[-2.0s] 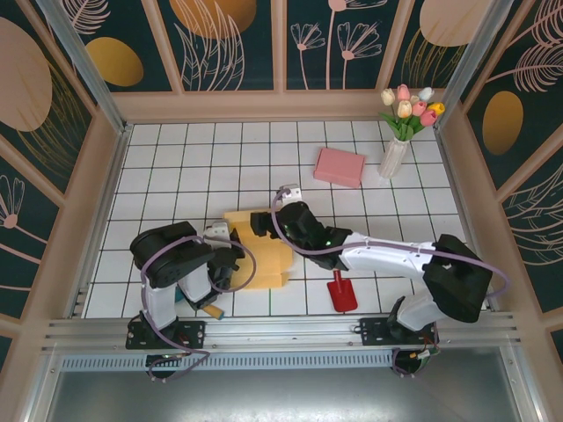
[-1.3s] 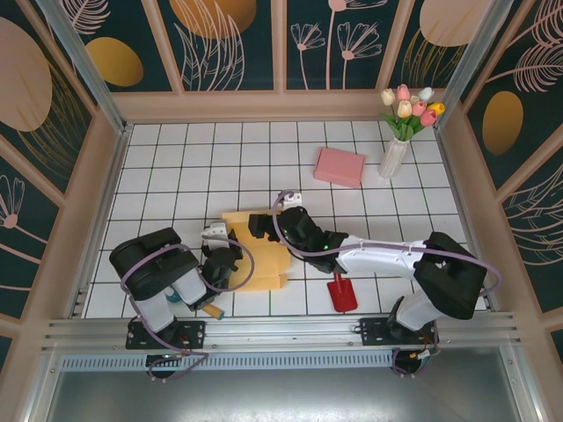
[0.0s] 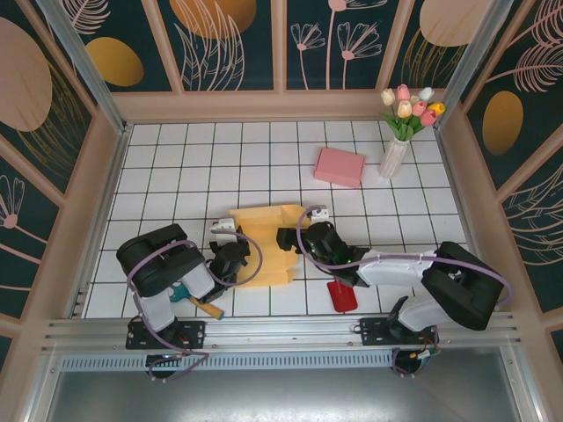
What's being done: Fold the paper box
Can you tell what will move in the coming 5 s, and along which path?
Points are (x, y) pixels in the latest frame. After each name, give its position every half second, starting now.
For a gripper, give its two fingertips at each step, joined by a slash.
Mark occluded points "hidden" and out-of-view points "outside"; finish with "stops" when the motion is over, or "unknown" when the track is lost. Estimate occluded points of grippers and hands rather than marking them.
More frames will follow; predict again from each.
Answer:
robot's right gripper: (282, 229)/(309, 228) (280, 233)/(306, 232) (261, 238)/(286, 231) (266, 238)/(291, 229) (303, 217)/(335, 206) (325, 212)/(343, 187) (316, 228)/(323, 207) (302, 235)/(305, 218) (295, 238)/(297, 224) (283, 227)/(288, 216) (279, 213)/(284, 208)

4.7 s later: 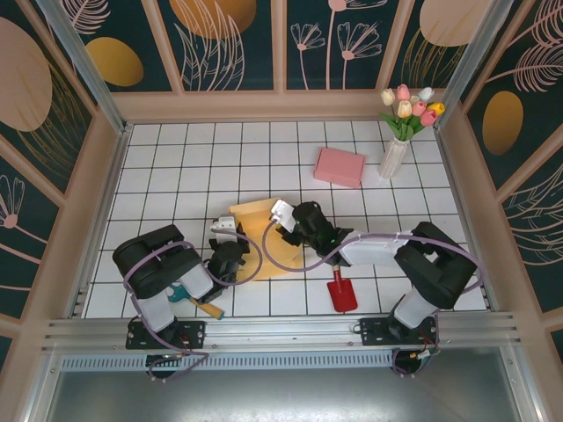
yellow paper box: (265, 239) (264, 234) (262, 227) (264, 233) (268, 232) (280, 236) (297, 231) (291, 240) (280, 245) (279, 242) (279, 240)
robot's left gripper: (234, 221)/(236, 221) (233, 220)/(234, 220) (230, 218)/(231, 218) (231, 219)/(233, 218) (234, 218)/(236, 218) (249, 216)/(251, 216) (280, 204)/(282, 205) (278, 208)/(280, 209) (261, 224)/(262, 225) (266, 208)/(271, 218) (273, 186)/(281, 194)
robot's right gripper: (280, 222)/(287, 213) (279, 209)/(283, 205) (280, 198)/(282, 197) (279, 209)/(289, 203) (276, 209)/(290, 201) (300, 208)/(316, 202) (331, 209)/(349, 204) (342, 217)/(358, 213) (338, 221)/(353, 216) stops

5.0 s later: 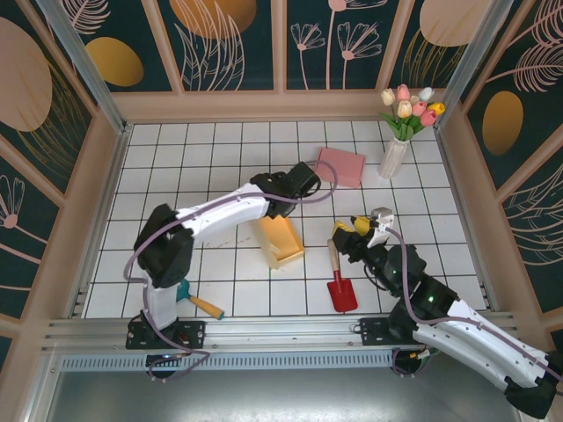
robot's left gripper: (273, 188)/(281, 196) (247, 201)/(269, 199) (253, 217)/(268, 214) (257, 211)/(259, 210) (256, 198)/(256, 198) (245, 207)/(265, 214) (253, 211)/(272, 218) (255, 212)/(273, 218) (261, 223)/(262, 223) (265, 210)/(266, 211) (265, 216)/(265, 217)
robot's right gripper: (336, 223)/(351, 218) (335, 223)/(351, 219) (334, 223)/(350, 219) (334, 223)/(350, 219) (331, 225)/(347, 221) (326, 230)/(342, 225) (326, 230)/(342, 226) (325, 231)/(342, 226) (322, 228)/(339, 222) (324, 191)/(342, 177) (322, 200)/(327, 183)

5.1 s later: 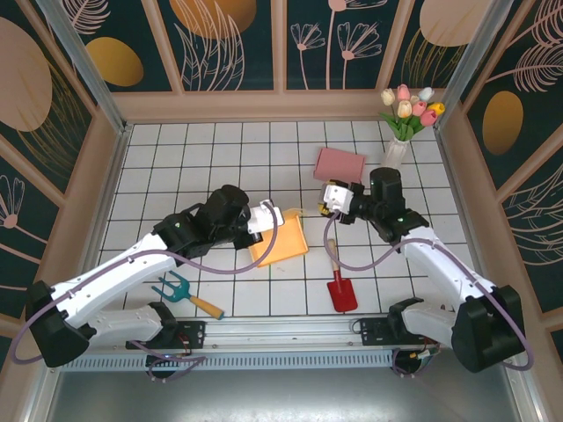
yellow paper box: (277, 237) (280, 241) (282, 236) (284, 230) (286, 225) (286, 227) (286, 230) stops
robot's left gripper: (265, 218)/(265, 219) (267, 218)/(267, 219) (268, 221)/(268, 221) (267, 220)/(268, 224) (216, 189)/(231, 192) (224, 191)/(240, 184) (242, 196)/(253, 188) (258, 208)/(271, 199) (251, 206)/(266, 196) (250, 210)/(266, 201) (260, 216)/(275, 205)
robot's right gripper: (319, 204)/(323, 188) (303, 223)/(303, 208) (295, 225)/(295, 214) (294, 220)/(294, 219) (310, 211)/(310, 210) (310, 213)/(310, 212) (309, 215)/(309, 214) stops

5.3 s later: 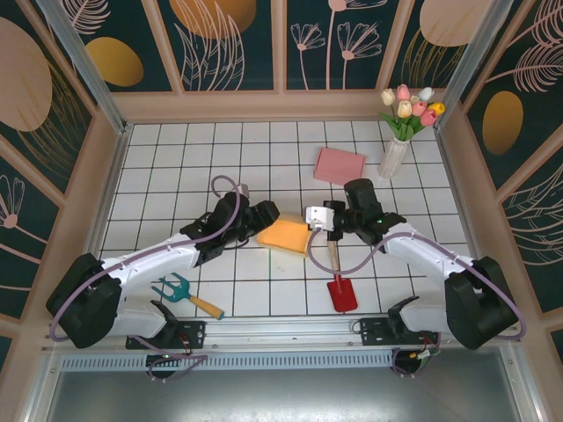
yellow paper box: (284, 234) (272, 234) (265, 227) (259, 227) (245, 212) (252, 205) (253, 206) (257, 211) (260, 218) (265, 224) (270, 229)
robot's left gripper: (263, 218)/(276, 210) (255, 214)/(269, 208) (247, 222)/(260, 218) (240, 218)/(253, 214) (245, 205)/(248, 204) (244, 200)/(244, 199) (243, 202)/(243, 202) (243, 205)/(244, 204) (206, 198)/(223, 188) (222, 197)/(246, 189) (245, 211)/(264, 203)
robot's right gripper: (308, 221)/(308, 220) (309, 226)/(309, 225) (305, 232)/(304, 228) (301, 234)/(300, 219) (303, 230)/(303, 213) (295, 231)/(296, 214) (281, 226)/(285, 210) (276, 217)/(276, 214) (284, 216)/(285, 215) (289, 223)/(289, 221) (291, 220)/(291, 218)

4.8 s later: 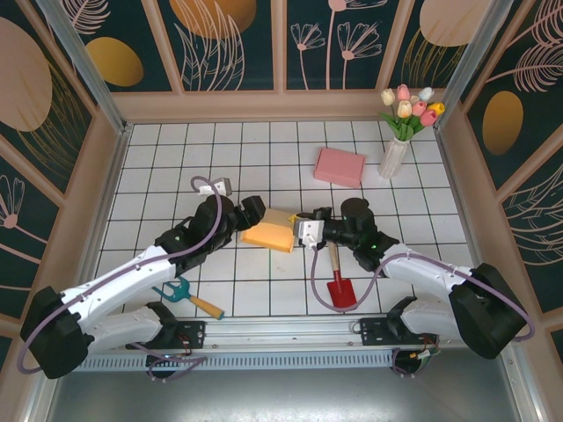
yellow paper box: (268, 229) (273, 231) (274, 236) (276, 236) (277, 236) (278, 239) (275, 245) (271, 247) (268, 249) stops
robot's left gripper: (238, 209)/(259, 201) (246, 215)/(262, 207) (248, 226)/(258, 220) (250, 228)/(258, 223) (246, 230)/(255, 225) (241, 236)/(251, 230) (230, 238)/(243, 232) (226, 241)/(239, 236) (223, 246)/(235, 241) (219, 248)/(233, 242) (213, 245)/(226, 240)
robot's right gripper: (290, 221)/(290, 220) (291, 223)/(291, 221) (294, 228)/(294, 224) (299, 236)/(298, 225) (304, 241)/(302, 221) (286, 215)/(302, 203) (293, 229)/(310, 223) (287, 231)/(305, 224) (280, 241)/(299, 234) stops

